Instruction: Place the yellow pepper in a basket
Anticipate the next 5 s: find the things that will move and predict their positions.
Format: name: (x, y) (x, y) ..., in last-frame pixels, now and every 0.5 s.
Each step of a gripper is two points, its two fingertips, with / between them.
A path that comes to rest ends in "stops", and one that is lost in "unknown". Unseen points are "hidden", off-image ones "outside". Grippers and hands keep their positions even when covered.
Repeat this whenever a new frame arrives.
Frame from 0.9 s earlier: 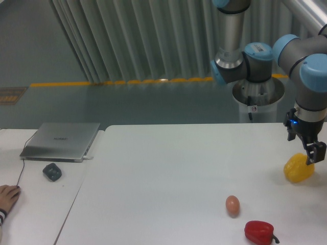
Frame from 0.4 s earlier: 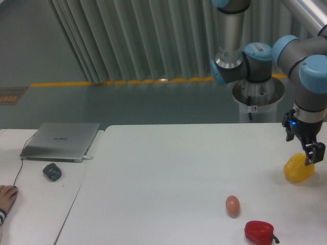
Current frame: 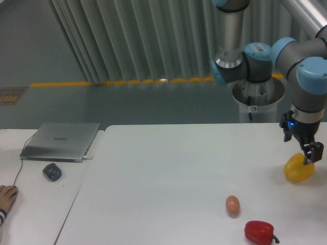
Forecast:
gripper: (305, 162)/(286, 141) (307, 161)/(287, 142) (313, 159)/(292, 140) (313, 170)/(293, 150) (316, 176)/(297, 156) (311, 174)/(292, 155) (309, 173)/(290, 154) (310, 174)/(291, 156) (307, 171)/(296, 160) (309, 163)/(300, 155) outside/(324, 159)

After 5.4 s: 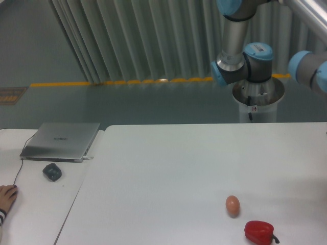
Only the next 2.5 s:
gripper: outside outside outside outside outside/(309, 157) (299, 173)/(279, 152)

